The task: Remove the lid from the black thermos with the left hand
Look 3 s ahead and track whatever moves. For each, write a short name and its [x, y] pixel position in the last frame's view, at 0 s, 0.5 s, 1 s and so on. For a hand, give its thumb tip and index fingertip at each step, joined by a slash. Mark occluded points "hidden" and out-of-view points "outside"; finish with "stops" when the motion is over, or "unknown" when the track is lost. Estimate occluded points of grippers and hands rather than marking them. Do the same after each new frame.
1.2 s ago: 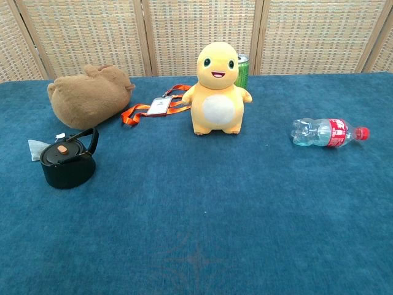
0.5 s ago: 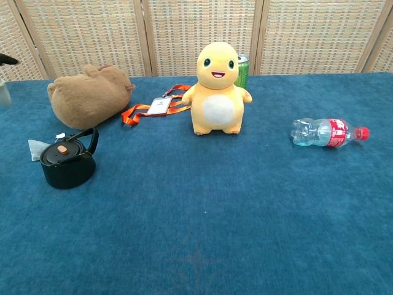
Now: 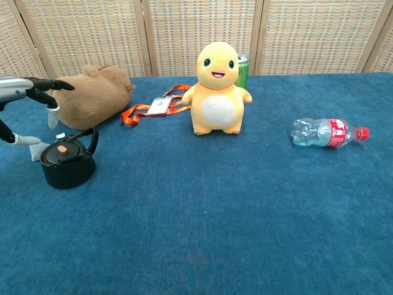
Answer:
black lid with orange knob: [63, 152] [63, 152] [63, 153] [62, 151] [50, 142] [12, 162] [26, 185]
left robot hand: [40, 141]/[53, 127] [50, 145]/[60, 138] [57, 150]/[66, 145] [59, 150]/[65, 145] [47, 141]/[53, 134] [6, 160]/[14, 151] [14, 177]/[29, 165]

